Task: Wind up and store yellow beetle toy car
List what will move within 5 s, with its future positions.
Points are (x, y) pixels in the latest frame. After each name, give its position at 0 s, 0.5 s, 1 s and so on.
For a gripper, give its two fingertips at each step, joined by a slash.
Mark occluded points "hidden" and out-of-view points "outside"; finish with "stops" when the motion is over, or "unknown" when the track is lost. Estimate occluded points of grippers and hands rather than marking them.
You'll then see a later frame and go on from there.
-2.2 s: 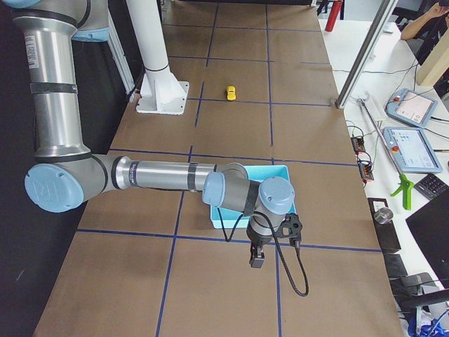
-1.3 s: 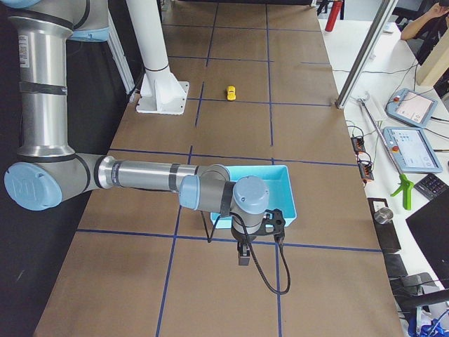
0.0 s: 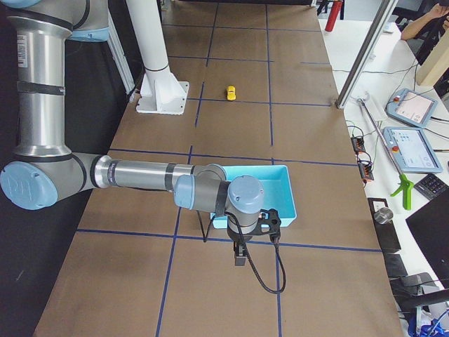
robot's left gripper: outside outside outside outside/(254, 6) (258, 28)/(243, 28) (251, 44)/(236, 43) (242, 65)/(227, 64) (241, 79)/(226, 78) (244, 86)/(229, 86) (242, 89)/(228, 89) (239, 91)/(224, 91)

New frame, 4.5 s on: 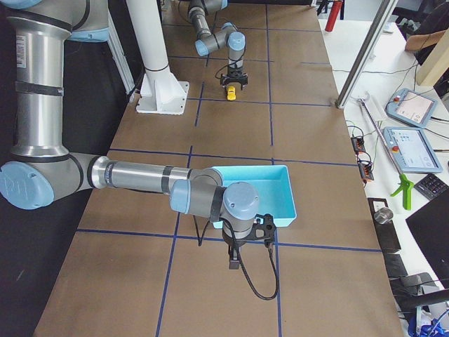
yellow beetle toy car: (231, 93) (231, 93) (231, 93) (231, 93) (231, 93) (232, 92) (235, 91) (239, 90) (241, 90) stops
robot's left gripper: (242, 89)/(227, 89) (239, 91)/(224, 91) (240, 93)/(225, 93) (239, 94)/(225, 95) (237, 95)/(226, 96) (239, 94)/(230, 94) (244, 92)/(235, 92) (246, 93)/(237, 93) (245, 96)/(237, 96) (246, 97)/(237, 97) (249, 93)/(241, 93)

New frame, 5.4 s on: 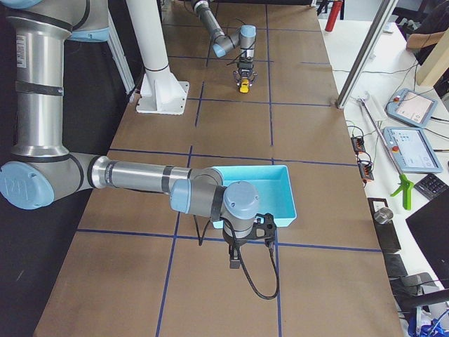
yellow beetle toy car: (244, 86) (246, 77) (248, 69) (244, 103) (240, 138) (237, 162) (237, 164) stops
robot's left gripper: (249, 89)/(241, 88) (249, 76)/(242, 76) (259, 64)/(246, 63) (262, 59)/(249, 58) (264, 53)/(251, 53) (270, 38)/(258, 37) (269, 22)/(259, 23) (266, 6)/(260, 12) outside outside outside

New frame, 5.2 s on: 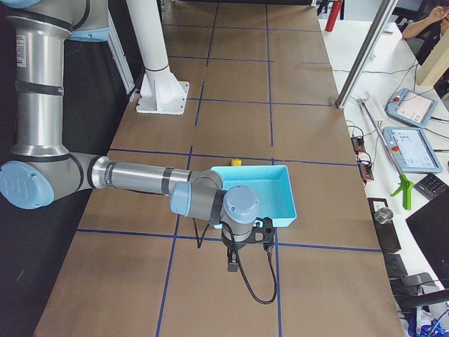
robot's right gripper: (232, 237)/(231, 264) (232, 237)/(231, 264) (232, 237)/(231, 264) (235, 233)/(235, 260) (240, 221)/(242, 248) (248, 207)/(254, 231) (249, 186)/(260, 208) (246, 165)/(260, 181) (234, 144)/(251, 154) (231, 154)/(250, 158) (233, 161)/(252, 162)

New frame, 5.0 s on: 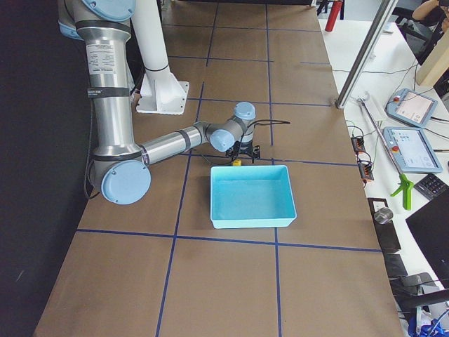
yellow beetle toy car: (236, 166) (236, 166) (236, 166) (236, 163) (235, 153) (234, 143) (238, 151) (243, 170) (249, 189) (251, 197) (251, 198)
robot's right gripper: (233, 161)/(252, 162) (231, 158)/(250, 158) (227, 162)/(245, 162) (227, 166)/(243, 166) (233, 166)/(242, 166) (230, 146)/(240, 146) (234, 151)/(244, 151) (244, 181)/(254, 181) (245, 192)/(255, 193) stops

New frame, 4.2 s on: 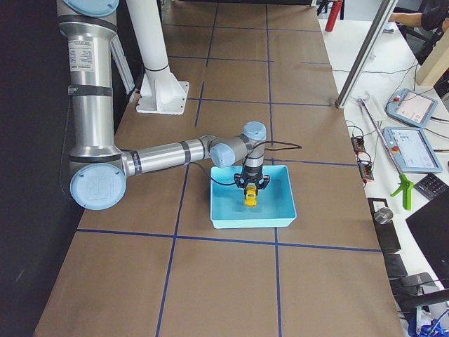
robot's right gripper: (245, 194)/(255, 194) (244, 194)/(254, 195) (241, 190)/(257, 191) (237, 181)/(258, 183) (234, 193)/(256, 204) (231, 203)/(243, 225) (241, 206)/(238, 230) (248, 208)/(238, 231) (240, 217)/(234, 242) (236, 219)/(230, 244) (234, 218)/(228, 243)

